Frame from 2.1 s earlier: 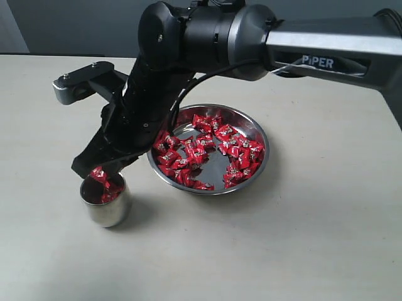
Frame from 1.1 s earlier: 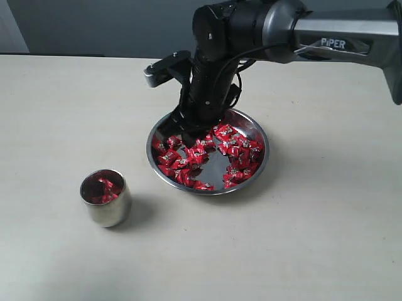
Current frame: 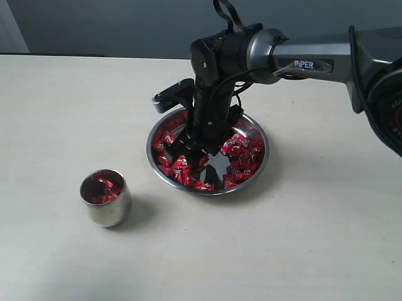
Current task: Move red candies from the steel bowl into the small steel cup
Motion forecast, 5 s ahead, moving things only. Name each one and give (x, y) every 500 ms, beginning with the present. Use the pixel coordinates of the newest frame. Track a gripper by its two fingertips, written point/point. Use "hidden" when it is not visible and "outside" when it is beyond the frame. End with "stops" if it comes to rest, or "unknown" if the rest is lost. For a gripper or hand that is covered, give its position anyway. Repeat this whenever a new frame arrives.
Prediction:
red wrapped candy: (193, 160) (193, 160) (197, 164) hidden (109, 175) (108, 174) (107, 174) (111, 194) stops
robot's right gripper: (187, 170)/(207, 156) (187, 172)/(207, 158) (194, 172)/(203, 167) (178, 152)/(187, 147) (82, 177)/(93, 169) (81, 178)/(92, 170) (77, 176)/(92, 166) (75, 179)/(96, 164) (166, 140)/(184, 128) (186, 163)/(201, 152) (188, 162)/(204, 151)

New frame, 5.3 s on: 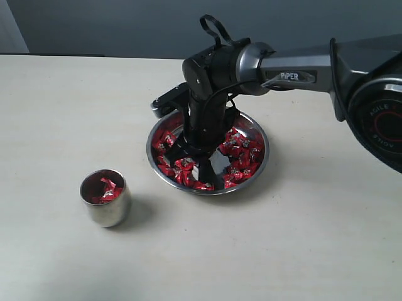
robot's right gripper: (193, 165)/(203, 158) (193, 154)/(201, 148) (118, 155)/(129, 147) (97, 178)/(109, 169) (90, 192)/(104, 180) (149, 156)/(162, 147) (187, 148)/(201, 140) (189, 152)/(208, 140) (193, 149)/(210, 138) (198, 146)/(205, 141) (199, 140)/(199, 140)

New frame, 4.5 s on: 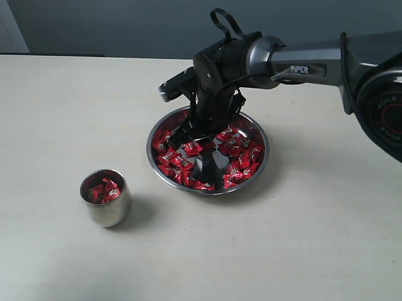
red wrapped candy: (205, 144) (203, 144) (203, 142) (204, 145) (201, 146) (201, 146) (199, 146) (190, 137) (182, 127) (148, 136) (103, 169)
red wrapped candy: (192, 149) (190, 146) (190, 146) (186, 149) (185, 148) stops
robot's right gripper: (198, 146)/(205, 141) (199, 140)/(199, 140) (195, 133)/(206, 127) (192, 149)/(209, 141) (193, 139)/(194, 138) (187, 142)/(205, 135) (194, 151)/(203, 147) (198, 148)/(198, 148) (194, 134)/(194, 134) (141, 128)/(142, 128) (103, 175)/(104, 175)

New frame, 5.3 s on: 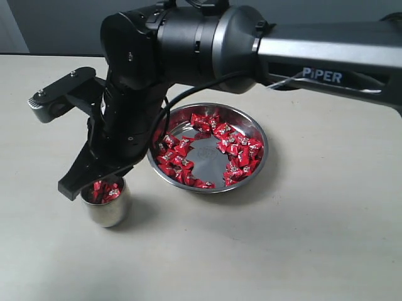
red wrapped candy: (99, 186) (104, 194) stops
red wrapped candy: (183, 146) (183, 146) (183, 146) (183, 146) (183, 146) (183, 147) (183, 148) (181, 146) (173, 128) (131, 148) (103, 181)
robot's right gripper: (100, 186)/(101, 185) (88, 195)/(101, 184) (154, 146)/(165, 139) (172, 143)/(182, 138) (162, 147)/(186, 137) (174, 146)/(196, 136) (170, 149)/(194, 142) (181, 146)/(182, 146) (176, 125)/(176, 125) (123, 138)/(123, 138) (96, 181)/(96, 181)

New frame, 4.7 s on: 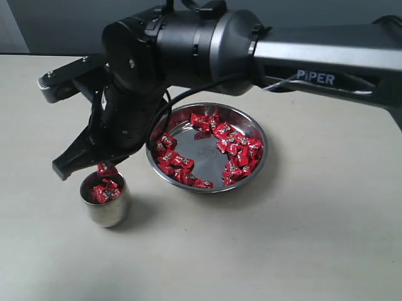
red wrapped candy: (107, 169) (100, 189) (99, 193) (94, 189) (93, 187) stops
robot's right gripper: (103, 166)/(103, 166) (98, 190)/(98, 190) (92, 192)/(92, 191) (94, 191)/(108, 179) (111, 131)/(125, 121) (217, 109)/(229, 104) (210, 147)/(228, 137) (225, 154)/(243, 143) (231, 152)/(239, 147) (225, 143)/(233, 139) (190, 134)/(199, 131)

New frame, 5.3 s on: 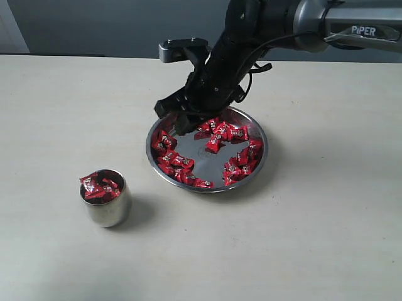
robot's right gripper: (171, 131)/(181, 129) (97, 159)/(107, 155) (90, 187)/(100, 181) (93, 194)/(103, 188) (88, 195)/(104, 184) (89, 194)/(105, 183) (87, 185)/(103, 173) (82, 184)/(104, 168) (135, 139)/(156, 128) (179, 132)/(197, 123) (200, 121)/(201, 120)

